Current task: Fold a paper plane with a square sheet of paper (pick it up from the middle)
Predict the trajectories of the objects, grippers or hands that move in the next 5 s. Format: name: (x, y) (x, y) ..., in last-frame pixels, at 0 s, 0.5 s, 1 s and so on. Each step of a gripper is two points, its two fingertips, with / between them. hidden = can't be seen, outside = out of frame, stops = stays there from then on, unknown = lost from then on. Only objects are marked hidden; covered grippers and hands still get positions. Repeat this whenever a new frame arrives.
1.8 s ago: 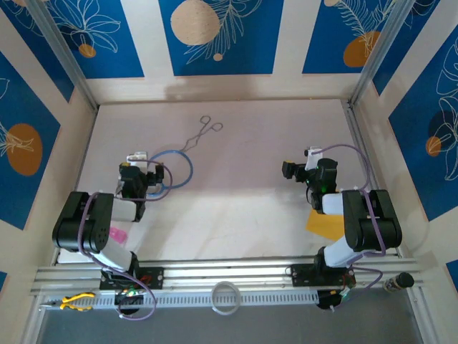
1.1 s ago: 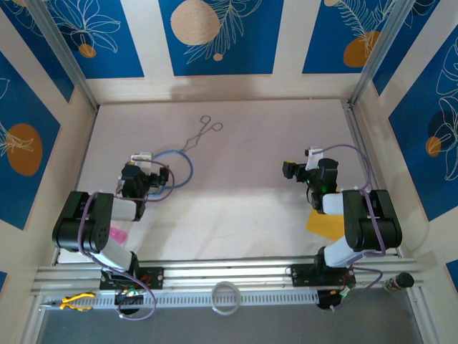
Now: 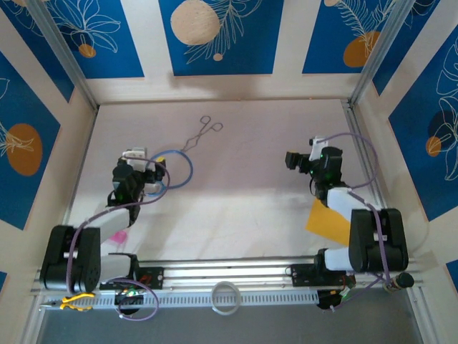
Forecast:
yellow-orange square sheet of paper: (336, 217) (336, 217) (336, 217) (320, 211) (304, 204) (287, 200) (271, 206) (254, 211) (243, 211) (233, 211) (229, 211)
robot's left gripper: (133, 156)/(159, 158) (148, 161)/(168, 155) (173, 174)/(191, 170) (169, 175)/(189, 172) (162, 178)/(183, 174) (160, 176)/(182, 173) (160, 179)/(182, 175) (167, 182)/(187, 177) (172, 180)/(191, 175) (171, 183)/(190, 178) (171, 184)/(189, 177)
robot's right gripper: (292, 153)/(315, 153) (329, 178)/(339, 198) (320, 193)/(330, 212) (299, 187)/(313, 202) (261, 179)/(275, 193) (284, 181)/(300, 191) (277, 190)/(292, 200) (247, 196)/(261, 208) (235, 196)/(246, 210) (231, 193)/(240, 208) (228, 193)/(237, 207)

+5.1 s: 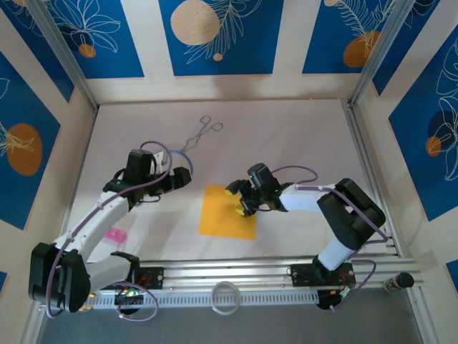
yellow-orange square sheet of paper: (229, 211) (230, 212) (230, 212) (230, 212) (230, 212) (230, 212) (232, 209) (234, 206) (242, 199) (255, 190) (246, 198)
robot's left gripper: (173, 184)/(190, 178) (202, 190)/(221, 188) (217, 200)/(239, 202) (218, 206)/(241, 208) (217, 208)/(241, 211) (218, 208)/(241, 211) (218, 208)/(239, 211) (226, 204)/(239, 206) (236, 194)/(244, 193) (248, 187)/(253, 183) (236, 198)/(244, 194)
robot's right gripper: (229, 192)/(237, 207) (256, 177)/(266, 191) (276, 177)/(289, 190) (274, 183)/(288, 196) (278, 185)/(293, 200) (278, 186)/(292, 200) (278, 186)/(292, 201) (279, 186)/(293, 201) (280, 182)/(294, 197) (273, 173)/(285, 185) (266, 176)/(279, 187)

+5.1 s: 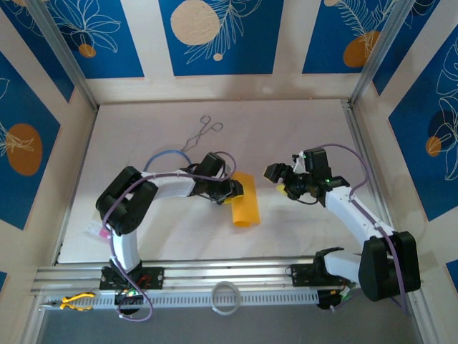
robot's left gripper: (233, 199)/(242, 195) (223, 198)/(234, 195) stops
robot's right gripper: (265, 176)/(277, 187) (260, 180)/(273, 191) (257, 182)/(271, 193) (256, 183)/(270, 194) (257, 184)/(272, 195) (258, 185)/(273, 196) (258, 186)/(272, 196) (259, 194)/(263, 197) (250, 199)/(250, 199) (245, 199)/(245, 199) (243, 201)/(243, 201)

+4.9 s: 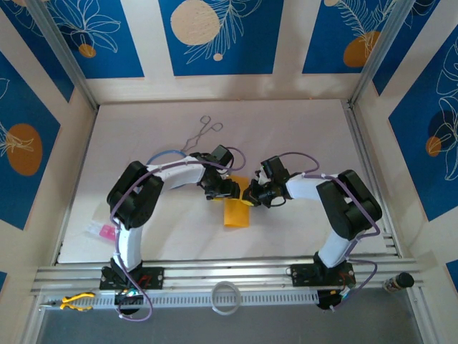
robot's left gripper: (220, 199)/(235, 199) (221, 199)/(236, 198) (221, 187)/(232, 185) (239, 188)/(239, 188) (237, 193)/(238, 193) (233, 199)/(233, 199) (237, 195)/(237, 195) (234, 208)/(234, 207) (234, 207)/(234, 207) (235, 212)/(236, 212) (232, 215)/(232, 215)

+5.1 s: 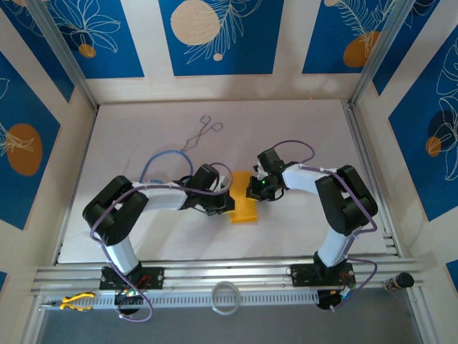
robot's left gripper: (235, 210)/(235, 210) (236, 216)/(236, 216) (235, 221)/(236, 221) (232, 224)/(233, 224) (229, 218)/(230, 218) (234, 189)/(235, 188) (232, 195)/(233, 195) (233, 190)/(234, 189) (230, 190)/(232, 189) (231, 184)/(233, 183) (230, 184)/(232, 183)

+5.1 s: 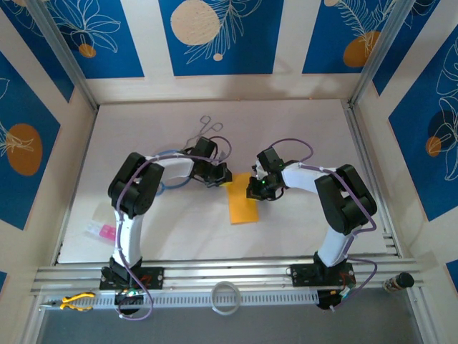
robot's left gripper: (230, 182)/(231, 182) (227, 176)/(228, 176) (226, 174)/(227, 174) (223, 168)/(225, 168) (229, 166)/(231, 165) (231, 180)/(233, 179) (227, 174)/(230, 173) (224, 169)/(227, 168) (233, 197)/(236, 196) (230, 199)/(233, 198) (233, 204)/(235, 203)

